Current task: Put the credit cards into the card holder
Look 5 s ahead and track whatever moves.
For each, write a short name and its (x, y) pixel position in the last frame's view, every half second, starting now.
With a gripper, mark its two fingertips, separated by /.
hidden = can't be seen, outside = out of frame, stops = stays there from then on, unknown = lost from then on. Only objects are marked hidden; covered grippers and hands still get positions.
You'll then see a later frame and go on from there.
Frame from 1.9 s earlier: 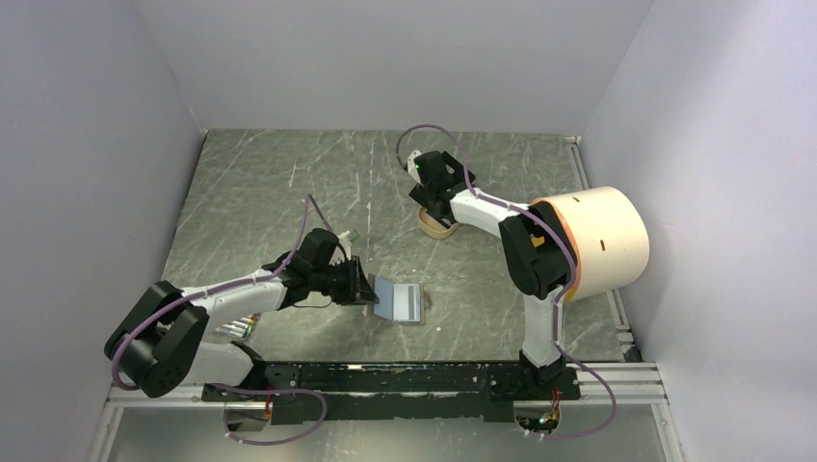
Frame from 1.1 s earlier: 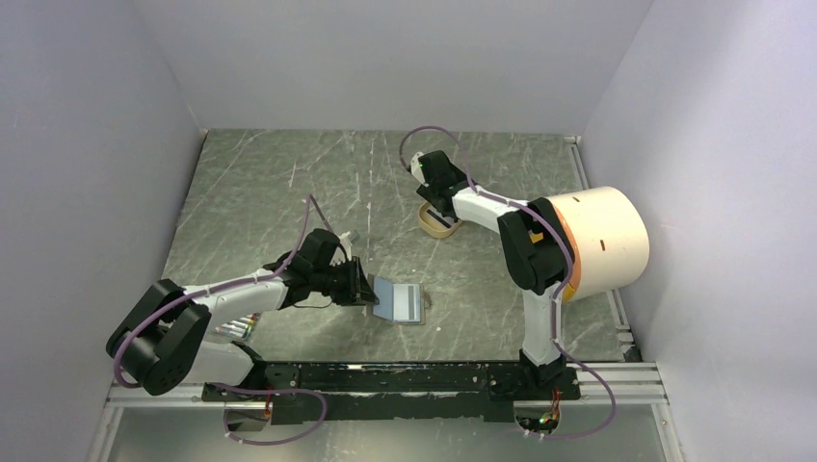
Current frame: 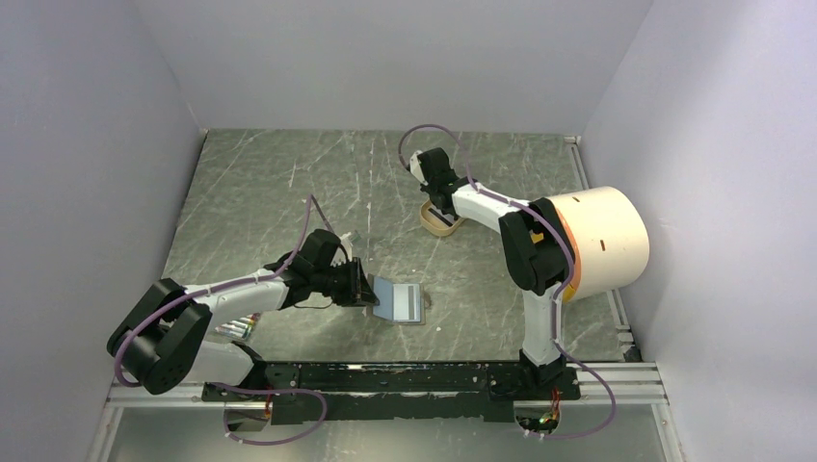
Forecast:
robot's left gripper: (376, 303)/(379, 302) (376, 304)/(379, 303) (376, 304)/(380, 303) (374, 302)/(376, 302) (372, 301)/(375, 300) (365, 303)/(369, 302) (361, 305)/(365, 303) stops
robot's right gripper: (456, 193)/(461, 187) (456, 190)/(459, 187) (450, 195)/(450, 195) (437, 194)/(437, 194) (412, 238)/(412, 238) (405, 280)/(406, 281) (404, 286)/(404, 286) (397, 290)/(397, 290) stops

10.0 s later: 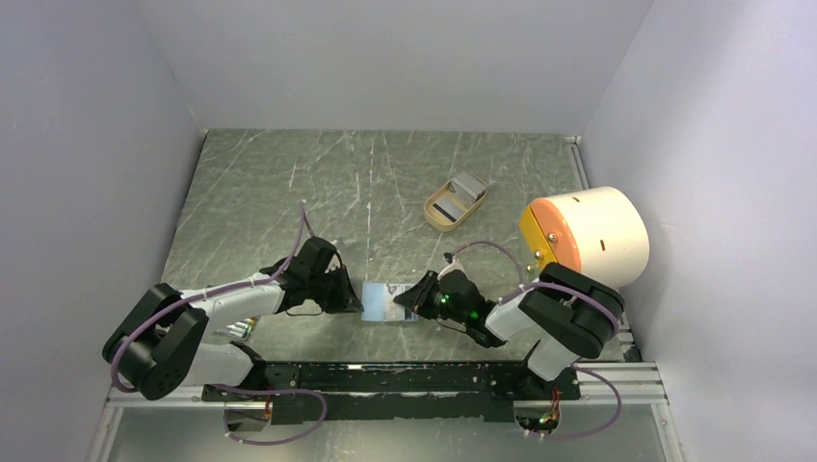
robot's right gripper: (395, 298)/(398, 300) (393, 297)/(395, 298) (395, 293)/(396, 294) (395, 291)/(396, 292) (394, 293)/(394, 294) (392, 292)/(392, 292) (386, 289)/(393, 292) (398, 296)/(401, 297) (402, 298)/(403, 298) (406, 296)/(407, 296) (412, 292)/(412, 292)

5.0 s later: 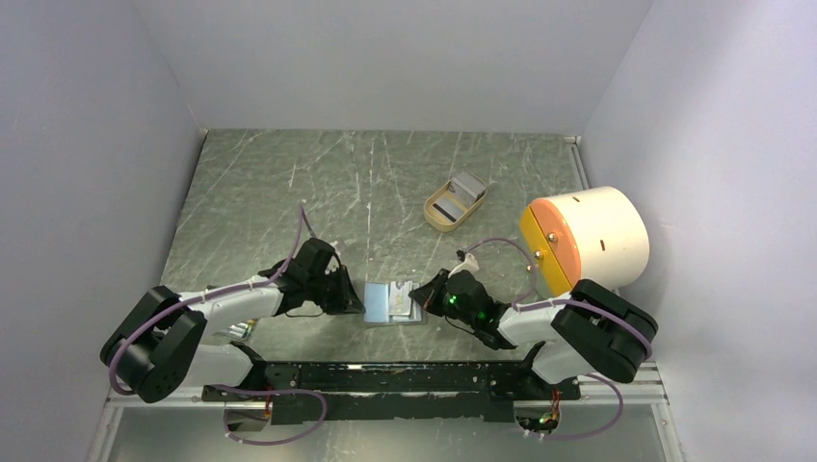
robot's left gripper: (363, 309)/(364, 309) (363, 310)/(364, 309) (363, 310)/(364, 309) (363, 310)/(364, 310) (363, 310)/(364, 310) (363, 310)/(364, 310) (366, 309)/(368, 309) (371, 306)/(373, 305) (372, 306)/(373, 305) (370, 304)/(372, 303) (373, 301)/(379, 299)
robot's right gripper: (412, 292)/(412, 293) (408, 295)/(408, 295) (406, 296)/(406, 296) (404, 297)/(404, 297) (404, 298)/(404, 298) (395, 299)/(395, 299) (390, 298)/(396, 299) (388, 300)/(395, 301) (382, 299)/(390, 301) (378, 299)/(387, 301) (389, 292)/(399, 293)

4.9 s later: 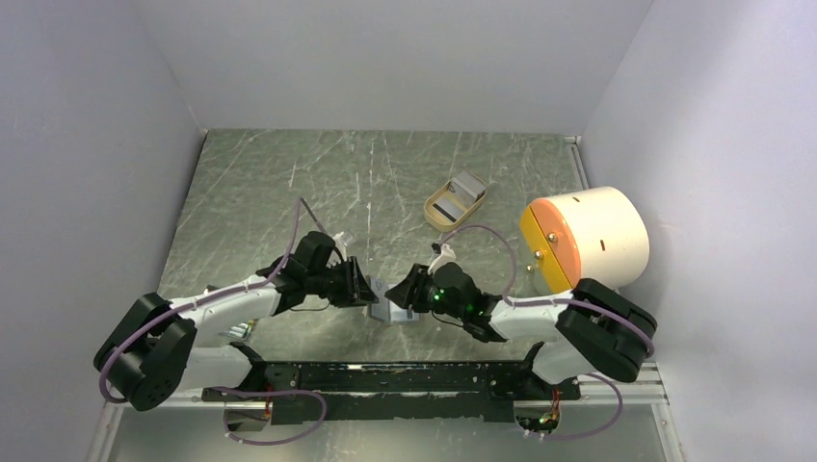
robot's left gripper: (372, 302)/(378, 300) (388, 296)/(394, 294) (399, 294)/(406, 292) (398, 291)/(407, 289) (397, 288)/(404, 286) (406, 288)/(407, 287) (400, 284)/(405, 283) (387, 295)/(394, 294) (392, 294)/(399, 293) (395, 289)/(403, 288) (393, 288)/(401, 286)
robot's right gripper: (387, 293)/(397, 294) (408, 279)/(423, 279) (416, 284)/(432, 284) (416, 285)/(432, 286) (414, 286)/(430, 287) (405, 291)/(410, 292) (406, 302)/(411, 302) (407, 300)/(414, 300) (410, 295)/(417, 295) (411, 279)/(422, 279) (417, 291)/(433, 291)

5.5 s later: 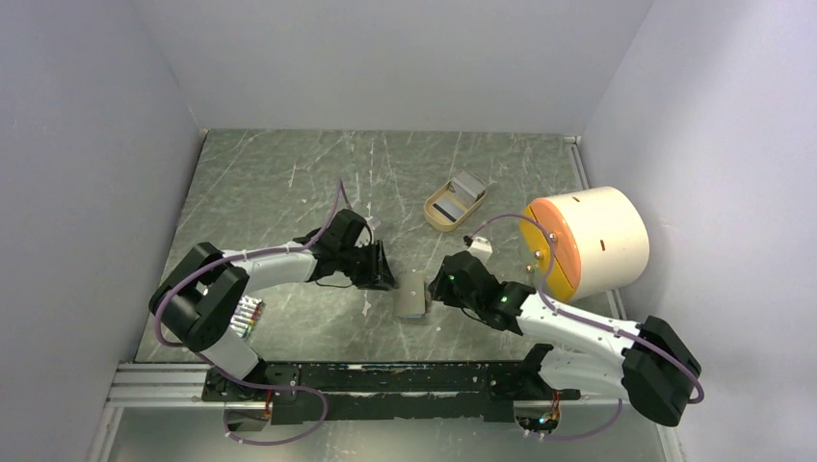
robot's left gripper: (390, 288)/(397, 286) (393, 292)/(400, 290) (393, 294)/(400, 292) (393, 295)/(399, 293) (393, 296)/(399, 294) (394, 296)/(397, 294) (401, 285)/(405, 284) (406, 288)/(410, 287) stops
robot's right gripper: (431, 286)/(444, 289) (422, 294)/(433, 297) (411, 290)/(426, 291) (415, 289)/(430, 289) (421, 290)/(432, 290) (430, 289)/(431, 289) (434, 291)/(436, 291) (438, 295)/(442, 295) (444, 299)/(448, 299) (442, 299)/(446, 299) (434, 291)/(434, 291)

